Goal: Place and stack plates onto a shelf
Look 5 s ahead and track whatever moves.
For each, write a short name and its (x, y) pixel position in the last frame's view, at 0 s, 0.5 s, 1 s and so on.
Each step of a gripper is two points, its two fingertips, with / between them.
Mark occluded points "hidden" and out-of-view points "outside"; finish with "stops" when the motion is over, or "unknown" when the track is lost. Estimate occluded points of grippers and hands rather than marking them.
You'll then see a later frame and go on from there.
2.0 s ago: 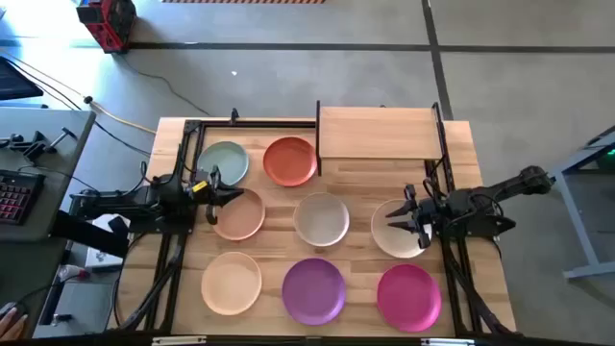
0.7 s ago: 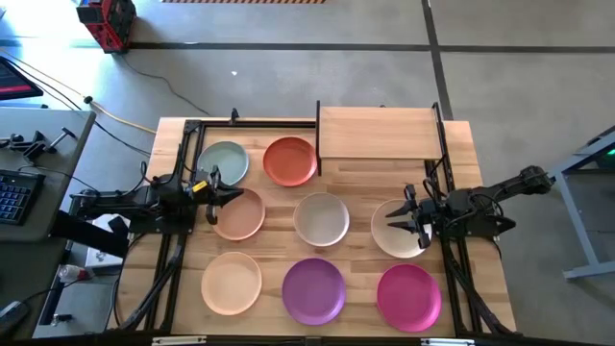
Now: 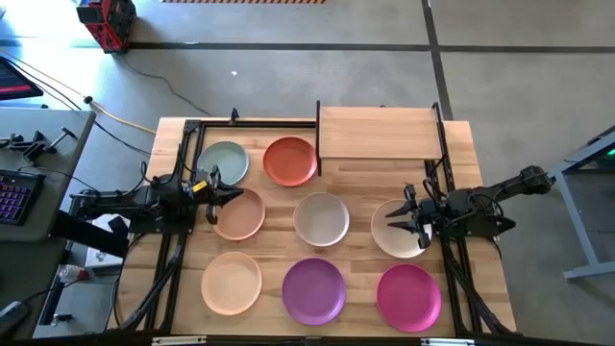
robot's left gripper: (244, 191)/(244, 192) (243, 189)/(243, 190) (241, 184)/(241, 184) (239, 180)/(239, 180) (231, 165)/(231, 165) (217, 151)/(217, 151) (217, 137)/(217, 137) (227, 136)/(227, 136) (238, 142)/(238, 142) (245, 145)/(246, 145) (247, 146)/(247, 146)
robot's right gripper: (387, 224)/(386, 218) (387, 224)/(386, 218) (387, 224)/(386, 218) (387, 224)/(385, 218) (388, 222)/(387, 215) (402, 204)/(400, 198) (427, 173)/(425, 167) (409, 175)/(409, 169) (386, 211)/(388, 205) (375, 228)/(379, 223) (373, 235)/(378, 230)

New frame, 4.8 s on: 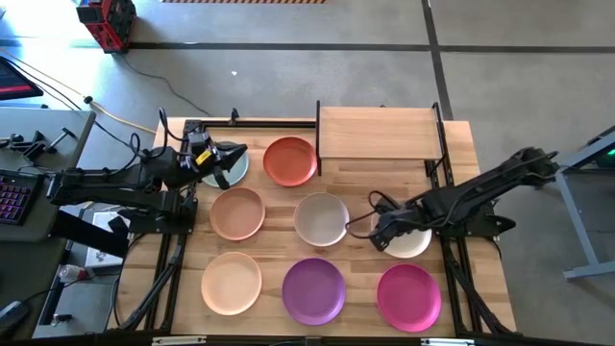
white plate: (401, 228) (401, 228) (401, 228) (400, 227) (397, 225) (385, 224) (359, 225) (353, 212) (358, 181) (373, 149) (387, 137)
robot's right gripper: (373, 233)/(378, 228) (373, 239)/(379, 234) (374, 243)/(379, 239) (377, 244)/(378, 242) (377, 244)/(377, 244) (370, 243)/(370, 243) (360, 242)/(360, 242) (362, 232)/(362, 232) (371, 198)/(371, 198) (377, 172)/(377, 172) (388, 159)/(388, 159)

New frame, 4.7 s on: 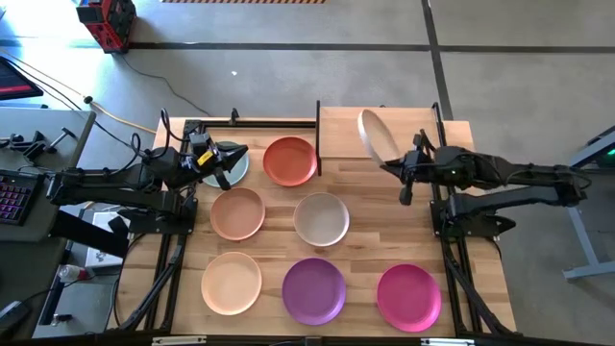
white plate: (380, 138) (392, 136) (405, 133) stops
robot's left gripper: (248, 147)/(248, 147) (248, 148)/(248, 148) (252, 150)/(252, 150) (254, 151)/(254, 151) (254, 152)/(254, 152) (254, 152)/(254, 152) (254, 151)/(254, 152) (254, 151)/(254, 152) (255, 153)/(255, 154) (269, 175)/(269, 175) (271, 212)/(271, 212)
robot's right gripper: (380, 165)/(380, 165) (394, 157)/(394, 157) (405, 159)/(405, 159) (407, 159)/(407, 159) (404, 160)/(404, 160) (402, 160)/(402, 159) (400, 161)/(401, 157) (398, 161)/(399, 156) (396, 151)/(398, 146) (392, 155)/(394, 151) (392, 155)/(394, 151)

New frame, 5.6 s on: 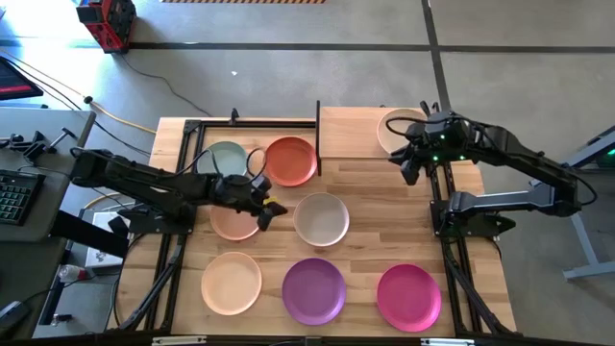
red plate: (290, 161) (290, 161) (290, 161) (290, 161) (290, 161) (290, 161) (286, 159) (280, 155) (272, 141) (287, 136) (300, 148)
robot's left gripper: (288, 210)/(289, 210) (293, 173)/(293, 173) (285, 174)/(285, 176) (285, 182)/(285, 186) (283, 184)/(283, 187) (281, 184)/(281, 187) (282, 185)/(282, 185) (277, 182)/(277, 182) (270, 169)/(270, 169) (283, 163)/(283, 163) (288, 178)/(288, 178)
robot's right gripper: (389, 159)/(391, 156) (384, 168)/(386, 164) (384, 172)/(385, 168) (384, 172)/(385, 168) (384, 172)/(385, 168) (384, 172)/(385, 168) (384, 172)/(385, 168) (383, 171)/(384, 168) (382, 172)/(384, 168) (382, 170)/(383, 167) (370, 180)/(373, 174)

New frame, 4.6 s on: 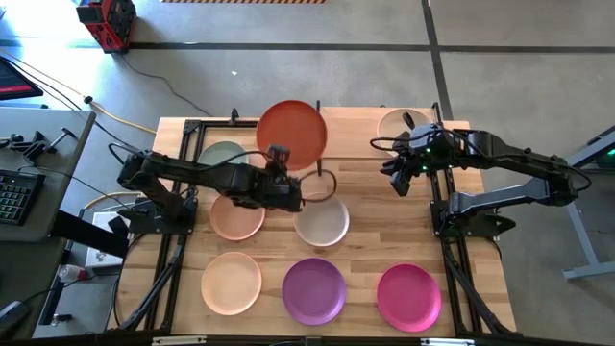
red plate: (291, 136) (302, 151) (310, 162) (315, 166) (318, 165) (321, 165) (323, 167) (334, 161) (352, 146) (372, 131) (392, 129)
robot's left gripper: (285, 166)/(285, 166) (288, 181)/(288, 181) (288, 184)/(288, 184) (289, 184)/(289, 184) (293, 184)/(293, 184) (299, 184)/(298, 185) (304, 187)/(301, 190) (302, 177)/(302, 183) (296, 158)/(298, 165) (268, 142)/(272, 149) (252, 140)/(256, 147)
robot's right gripper: (380, 171)/(382, 167) (366, 179)/(369, 172) (350, 171)/(355, 164) (344, 158)/(350, 151) (345, 156)/(350, 151) (348, 154)/(348, 154) (348, 154)/(348, 153) (358, 143)/(358, 143) (378, 129)/(378, 129) (400, 121)/(400, 121) (424, 124)/(424, 124)

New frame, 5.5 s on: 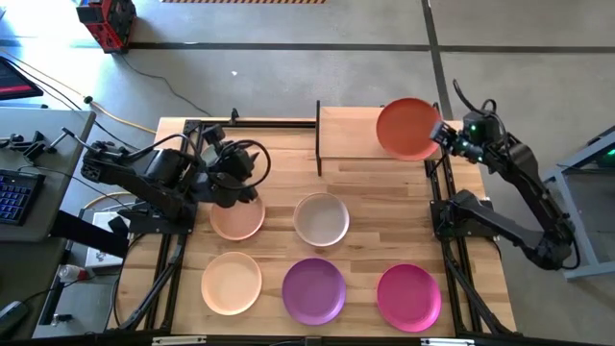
robot's left gripper: (254, 144)/(258, 151) (254, 146)/(257, 154) (253, 145)/(257, 152) (252, 142)/(256, 150) (252, 142)/(256, 150) (253, 144)/(257, 152) (250, 165)/(253, 173) (244, 191)/(247, 198) (249, 203)/(252, 209) stops
robot's right gripper: (437, 137)/(437, 137) (442, 137)/(442, 137) (436, 137)/(436, 137) (435, 135)/(437, 137) (432, 136)/(437, 140) (419, 146)/(424, 149) (405, 167)/(409, 169) (389, 168)/(392, 168) (369, 203)/(372, 202) (373, 252)/(375, 248) (379, 271)/(379, 264)

